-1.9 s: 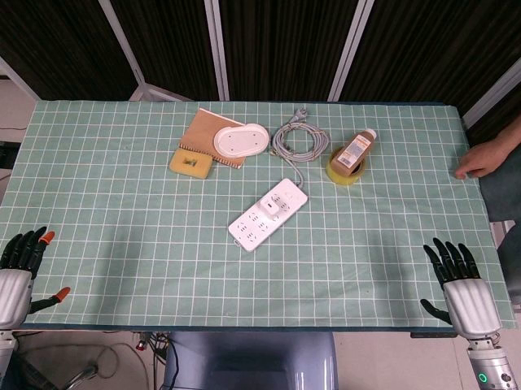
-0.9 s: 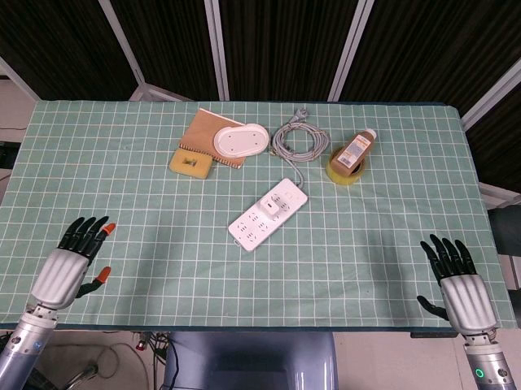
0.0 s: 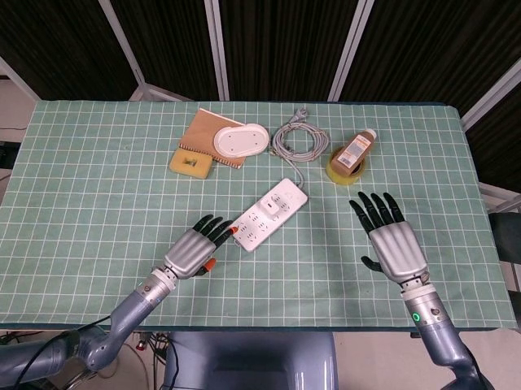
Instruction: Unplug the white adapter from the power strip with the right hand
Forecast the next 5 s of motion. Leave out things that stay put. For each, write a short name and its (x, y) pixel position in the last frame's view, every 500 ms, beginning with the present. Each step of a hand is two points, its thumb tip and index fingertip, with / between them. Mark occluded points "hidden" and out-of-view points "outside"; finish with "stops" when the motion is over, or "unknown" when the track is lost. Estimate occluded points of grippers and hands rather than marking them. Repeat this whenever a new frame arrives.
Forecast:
left robot hand: (214, 260)/(237, 228) (225, 261)/(247, 232) (230, 264)/(252, 236) (234, 262)/(257, 235) (239, 259)/(260, 232) stops
right robot hand: (362, 258)/(350, 201) (332, 249)/(314, 192) (303, 242)/(282, 188) (297, 228)/(277, 180) (294, 229)/(274, 182) (285, 227)/(265, 184) (278, 223)/(260, 184) (277, 219)/(262, 186) (278, 217)/(264, 188) stops

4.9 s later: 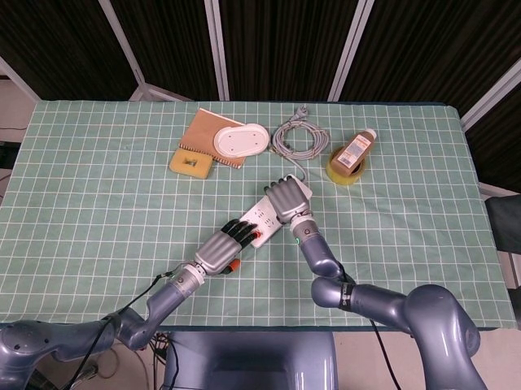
right robot hand: (278, 216)/(265, 188) (279, 215)/(267, 190) (281, 215)/(269, 191) (281, 215)/(268, 192) (280, 214)/(266, 192) (274, 214)/(261, 191) (272, 213)/(259, 191) (272, 214)/(258, 192) (267, 212)/(254, 191) (264, 209)/(251, 189) (272, 203)/(259, 181)

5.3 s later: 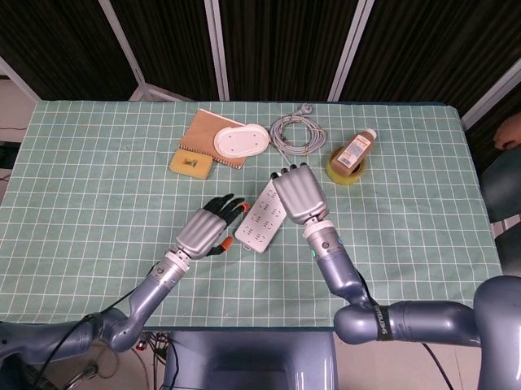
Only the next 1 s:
left robot hand: (231, 238)/(247, 206) (178, 231)/(186, 189) (124, 256)/(116, 205)
right robot hand: (286, 197)/(273, 175) (340, 218)/(329, 194) (349, 234)/(337, 185)
human hand: (505, 147)/(496, 145) (515, 144)/(508, 140) (517, 146)/(510, 144)

